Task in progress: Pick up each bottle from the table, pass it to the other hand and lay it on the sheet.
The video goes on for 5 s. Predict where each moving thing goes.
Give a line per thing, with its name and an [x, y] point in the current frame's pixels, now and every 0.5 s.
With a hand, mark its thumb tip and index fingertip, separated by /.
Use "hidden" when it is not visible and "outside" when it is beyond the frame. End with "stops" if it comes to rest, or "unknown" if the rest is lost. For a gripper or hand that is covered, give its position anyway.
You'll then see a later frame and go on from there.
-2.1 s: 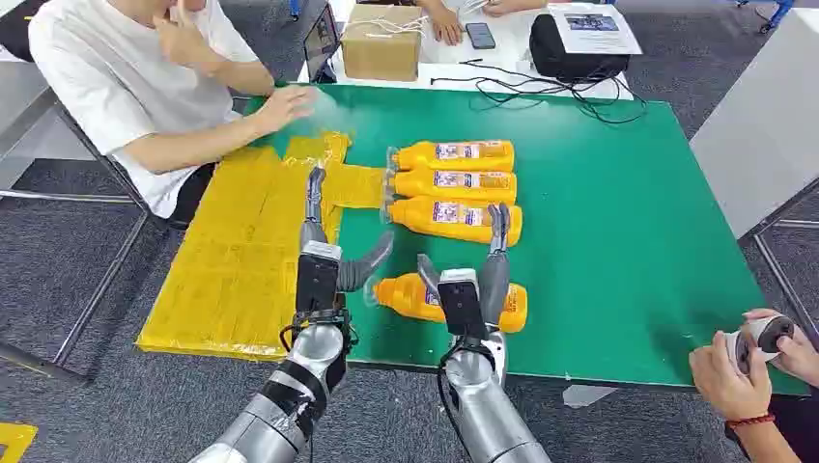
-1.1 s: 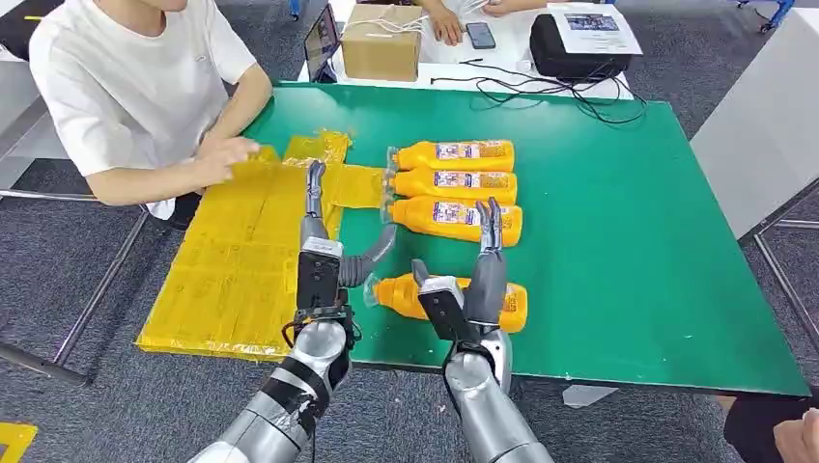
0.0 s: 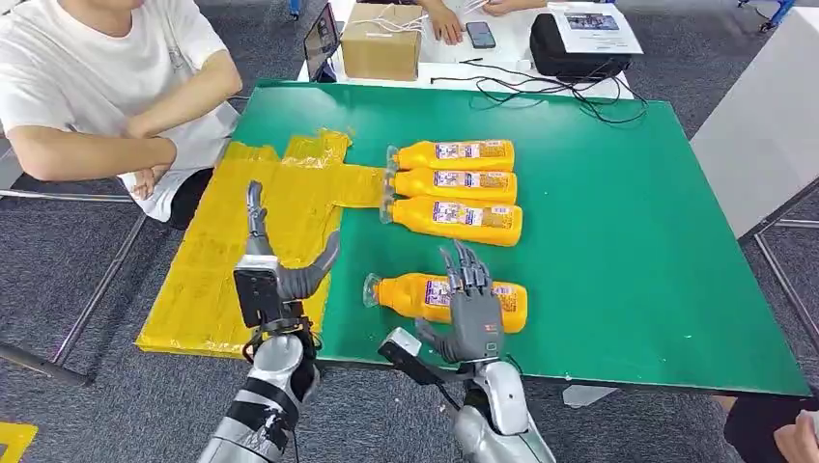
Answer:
orange detergent bottle: [449, 301] [449, 300] [449, 299] [450, 295] [450, 292] [450, 285] [452, 271] [423, 264] [448, 260] [460, 253] [355, 276]
left robot hand: [337, 234]/[257, 183] [322, 237]/[244, 193] [332, 241]/[261, 198] [334, 243]/[265, 202] [325, 246]/[255, 206] [330, 246]/[262, 203] [339, 240]/[273, 197] [353, 257]/[300, 209] [361, 324]/[324, 265] [382, 360]/[348, 284] [381, 356]/[343, 268]
right robot hand: [418, 324]/[443, 248] [452, 329]/[468, 256] [451, 329]/[460, 260] [449, 325]/[454, 255] [466, 325]/[481, 255] [468, 318]/[482, 252] [473, 299]/[490, 250] [443, 313]/[463, 266] [441, 318]/[480, 277] [444, 306]/[489, 268] [372, 325]/[392, 267]
left hand of person in white T-shirt: [166, 164]/[148, 194] [184, 151]/[174, 171] [195, 154]/[206, 163] stops
right hand of person in white T-shirt: [128, 125]/[125, 146] [143, 136]/[137, 160] [152, 150]/[142, 166] [154, 152]/[143, 169] [154, 152]/[143, 169] [152, 156]/[142, 173] [153, 156]/[144, 173] [152, 156]/[143, 173] [147, 152]/[137, 168] stops

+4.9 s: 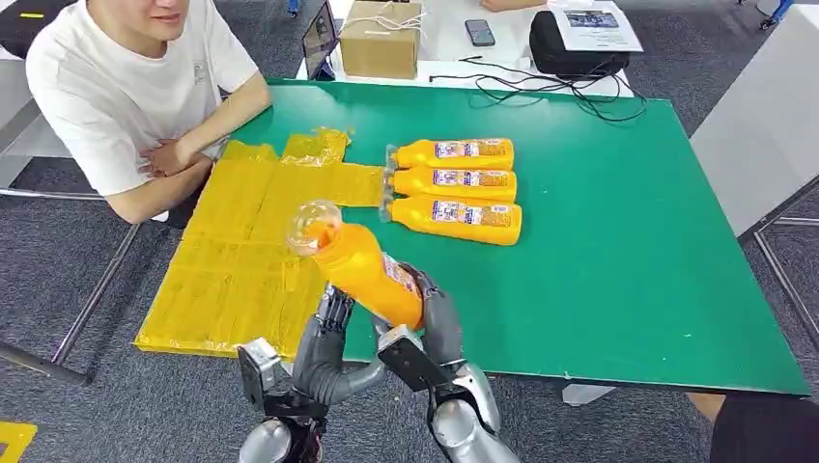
orange detergent bottle: [365, 270] [315, 298] [303, 293] [317, 263] [320, 253] [314, 260] [307, 267] [304, 270] [303, 271] [298, 269] [282, 234]
orange detergent bottle: [454, 220] [454, 220] [454, 220] [454, 220] [454, 220] [454, 220] [454, 220] [459, 244] [467, 283] [473, 308] [474, 303]
left robot hand: [384, 363]/[346, 275] [370, 329]/[331, 239] [357, 324]/[316, 237] [353, 287]/[294, 249] [346, 276]/[305, 221] [334, 286]/[316, 226] [323, 297]/[328, 231] [315, 274]/[320, 209] [308, 230]/[298, 169] [289, 219]/[267, 151] [267, 249]/[235, 172]
right robot hand: [377, 320]/[402, 263] [352, 348]/[352, 279] [339, 358]/[340, 279] [343, 381]/[360, 289] [353, 365]/[377, 283] [357, 361]/[378, 282] [361, 358]/[379, 281] [356, 367]/[371, 285] [345, 383]/[357, 293] [361, 374]/[375, 286] [421, 337]/[436, 262]
left hand of person in white T-shirt: [195, 155]/[207, 161] [195, 155]/[207, 161] [195, 155]/[207, 161] [195, 155]/[207, 161] [195, 155]/[207, 161] [226, 137]/[243, 144] [258, 119]/[279, 127] [315, 166]/[344, 171] [387, 257]/[430, 256] [360, 290]/[397, 296] [249, 221]/[264, 243]
right hand of person in white T-shirt: [148, 151]/[138, 168] [148, 151]/[138, 168] [148, 151]/[138, 168] [148, 151]/[138, 168] [146, 150]/[137, 166] [152, 161]/[150, 176] [159, 173]/[163, 187] [170, 177]/[175, 193] [184, 177]/[186, 196] [188, 174]/[188, 199] [179, 172]/[178, 200]

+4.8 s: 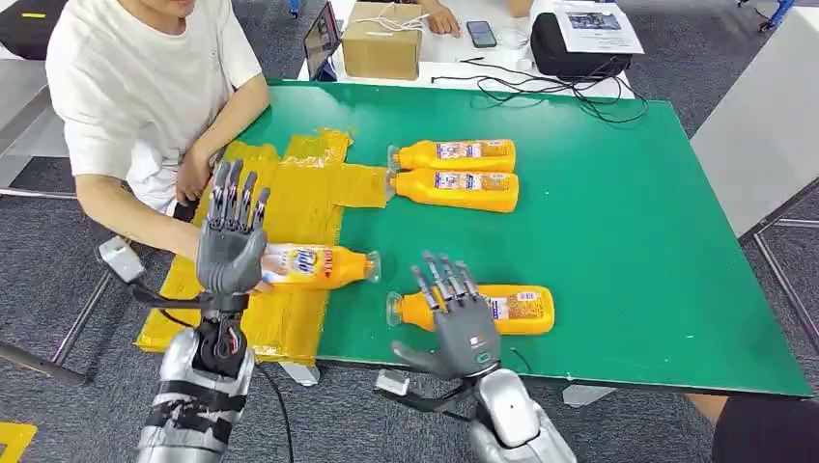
orange detergent bottle: [293, 266] [266, 187] [261, 171] stops
orange detergent bottle: [473, 310] [476, 294] [476, 291] [476, 288] [481, 279] [488, 269] [487, 257] [481, 249] [454, 248] [400, 253] [361, 264]
left robot hand: [266, 243]/[239, 161] [268, 257]/[230, 188] [267, 265]/[223, 196] [276, 275]/[230, 210] [285, 279]/[237, 212] [292, 280]/[243, 210] [304, 272]/[259, 201] [321, 284]/[280, 213] [370, 330]/[332, 248] [419, 368]/[384, 270] [395, 342]/[358, 251]
right robot hand: [394, 345]/[415, 267] [461, 325]/[468, 253] [483, 325]/[487, 257] [496, 323]/[505, 255] [506, 311]/[519, 251] [514, 297]/[531, 247] [512, 287]/[528, 246] [492, 288]/[518, 253] [456, 296]/[485, 252] [412, 305]/[432, 246] [385, 326]/[395, 256]
left hand of person in white T-shirt: [256, 256]/[271, 279] [238, 168]/[253, 188] [211, 120]/[226, 118] [200, 141]/[214, 137] [198, 149]/[212, 146] stops

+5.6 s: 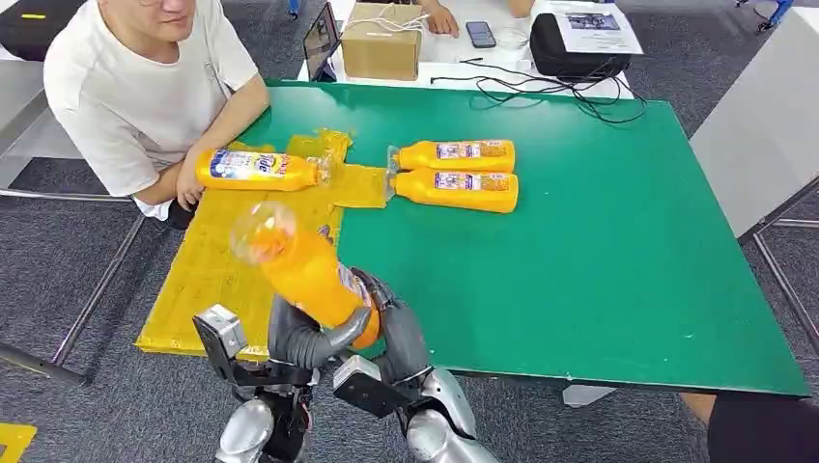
orange detergent bottle: [314, 278] [319, 258] [313, 249] [283, 245] [259, 266] [267, 269] [269, 274] [262, 274] [262, 274] [265, 271] [262, 250]
orange detergent bottle: [454, 189] [454, 189] [454, 189] [454, 189] [454, 189] [454, 189] [454, 189] [463, 193] [466, 285] [466, 281] [464, 278]
left robot hand: [367, 311]/[326, 229] [360, 296]/[297, 248] [349, 285]/[289, 237] [302, 272]/[267, 219] [292, 279]/[266, 236] [301, 284]/[280, 231] [293, 294]/[278, 221] [229, 207]/[156, 153] [214, 230]/[123, 164] [214, 248]/[120, 182] [232, 240]/[147, 174]
right robot hand: [352, 352]/[352, 269] [341, 369]/[366, 281] [369, 352]/[390, 280] [436, 331]/[460, 264] [446, 328]/[467, 264] [447, 322]/[464, 262] [447, 322]/[463, 262] [421, 333]/[457, 265] [450, 339]/[479, 271] [516, 329]/[525, 262] [504, 316]/[511, 254]
left hand of person in white T-shirt: [198, 151]/[212, 147] [198, 151]/[212, 147] [200, 150]/[215, 146] [206, 145]/[225, 141] [212, 145]/[229, 144] [214, 137]/[231, 138] [210, 83]/[225, 92] [433, 202]/[458, 180] [431, 302]/[457, 265] [251, 256]/[276, 275] [238, 228]/[259, 244]
right hand of person in white T-shirt: [179, 176]/[180, 207] [179, 176]/[180, 207] [174, 169]/[174, 199] [159, 114]/[155, 133] [195, 9]/[189, 0] [206, 14]/[199, 2] [211, 23]/[205, 6] [239, 18]/[234, 1] [253, 23]/[250, 4] [219, 15]/[211, 1] [214, 15]/[207, 1]
operator's right hand: outside outside outside outside outside outside outside outside outside [813, 330]/[786, 301] [812, 339]/[787, 320]

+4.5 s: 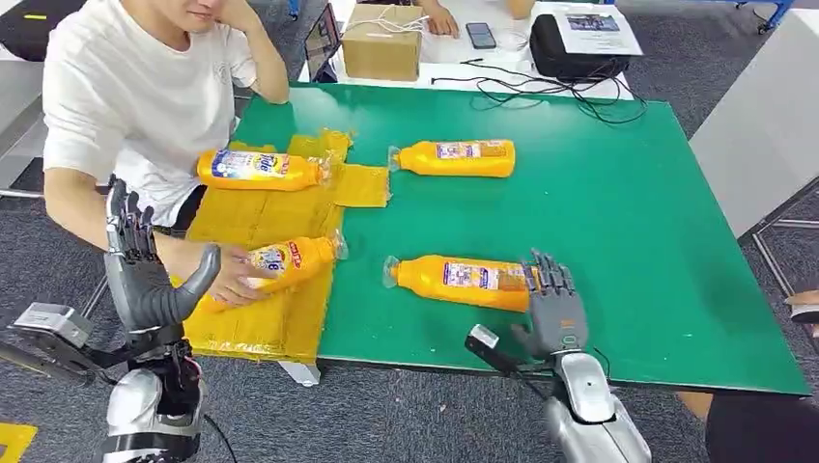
orange detergent bottle: [265, 271] [262, 250] [259, 229] [256, 207] stops
orange detergent bottle: [466, 281] [464, 278] [462, 275] [461, 271] [451, 272] [424, 269] [423, 249] [401, 249] [343, 287] [344, 303] [358, 304]
left robot hand: [214, 248]/[120, 182] [232, 240]/[147, 174] [251, 231]/[174, 167] [270, 223]/[201, 160] [270, 228]/[201, 164] [280, 233]/[215, 168] [328, 299]/[283, 216] [374, 361]/[341, 268] [373, 351]/[336, 254] [380, 345]/[330, 261] [388, 343]/[330, 278]
right robot hand: [516, 329]/[525, 262] [504, 316]/[511, 254] [493, 304]/[497, 246] [481, 292]/[484, 238] [473, 301]/[473, 249] [444, 307]/[451, 253] [424, 297]/[453, 247] [392, 303]/[432, 249] [355, 347]/[377, 278] [341, 371]/[371, 303] [339, 373]/[381, 309]
left hand of person in white T-shirt: [251, 256]/[276, 275] [238, 228]/[259, 244] [224, 200]/[241, 213] [211, 171]/[223, 182] [211, 174]/[223, 184] [211, 172]/[223, 182] stops
right hand of person in white T-shirt: [219, 15]/[211, 1] [214, 15]/[207, 1] [209, 15]/[203, 0] [205, 15]/[200, 0] stops
operator's right hand: [813, 330]/[786, 301] [812, 339]/[787, 320] [812, 347]/[787, 339] [811, 356]/[788, 358] outside outside outside outside outside outside outside

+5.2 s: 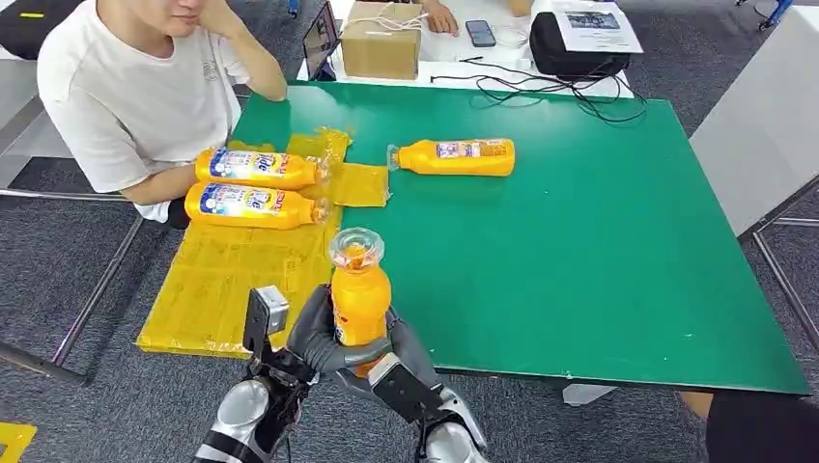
orange detergent bottle: [361, 303] [288, 284] [222, 265] [254, 278] [299, 290] [301, 291] [295, 287] [265, 266] [242, 238] stops
orange detergent bottle: [454, 157] [454, 157] [454, 157] [461, 174] [470, 242] [470, 284] [470, 283] [469, 282] [468, 279] [467, 269] [466, 270]
left robot hand: [389, 342]/[333, 280] [316, 308]/[285, 249] [248, 291]/[242, 234] [279, 303]/[288, 240] [324, 314]/[337, 239] [330, 308]/[333, 230] [321, 281]/[304, 200] [268, 216]/[208, 123] [257, 218]/[190, 121] [271, 215]/[203, 118] [279, 215]/[215, 118]
right robot hand: [340, 372]/[384, 307] [394, 343]/[408, 277] [426, 335]/[428, 274] [422, 331]/[424, 273] [422, 327]/[425, 272] [425, 327]/[430, 274] [424, 331]/[435, 273] [432, 338]/[459, 261] [501, 300]/[508, 232] [496, 295]/[511, 231] [482, 297]/[490, 238]
left hand of person in white T-shirt: [209, 166]/[223, 176] [211, 146]/[222, 157] [279, 127]/[291, 127] [398, 169]/[425, 150] [426, 245]/[465, 226] [332, 255]/[356, 254] [210, 225]/[214, 243] [191, 250]/[203, 268] [161, 225]/[173, 244] [162, 216]/[175, 238] [170, 219]/[178, 243]
right hand of person in white T-shirt: [200, 19]/[195, 1] [198, 16]/[194, 1] [210, 9]/[205, 0] [235, 11]/[230, 0] [259, 19]/[255, 1] [248, 18]/[243, 1] [223, 12]/[218, 0] [208, 13]/[203, 0] stops

